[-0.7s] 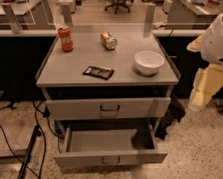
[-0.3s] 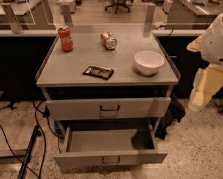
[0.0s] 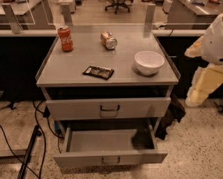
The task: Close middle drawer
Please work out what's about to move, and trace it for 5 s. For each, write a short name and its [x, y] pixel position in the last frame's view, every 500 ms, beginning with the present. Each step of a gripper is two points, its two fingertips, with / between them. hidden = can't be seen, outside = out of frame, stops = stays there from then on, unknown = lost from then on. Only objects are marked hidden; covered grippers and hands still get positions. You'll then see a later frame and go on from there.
robot gripper: [185, 54]/[190, 104] [177, 77]/[179, 105] [169, 101]/[169, 106] [166, 120]/[166, 124] [166, 127]/[166, 131] [163, 138]/[163, 142] [160, 149]/[160, 153] [157, 157]/[157, 160] [155, 158]/[155, 161] [151, 159]/[152, 162] [148, 159]/[149, 162]

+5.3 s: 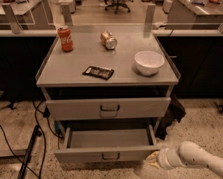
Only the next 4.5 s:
gray drawer with black handle: [110, 140] [110, 140] [110, 140] [110, 138] [110, 134] [109, 131] [109, 127] [109, 124] [109, 120] [109, 120]
robot gripper: [146, 159]/[147, 163] [145, 159]/[146, 163] [143, 158]/[144, 162] [142, 155]/[143, 158] [141, 151]/[142, 154] [141, 147]/[141, 150] [141, 144]/[141, 147] [140, 140]/[141, 142] [139, 136]/[140, 139] [139, 136]/[139, 139]

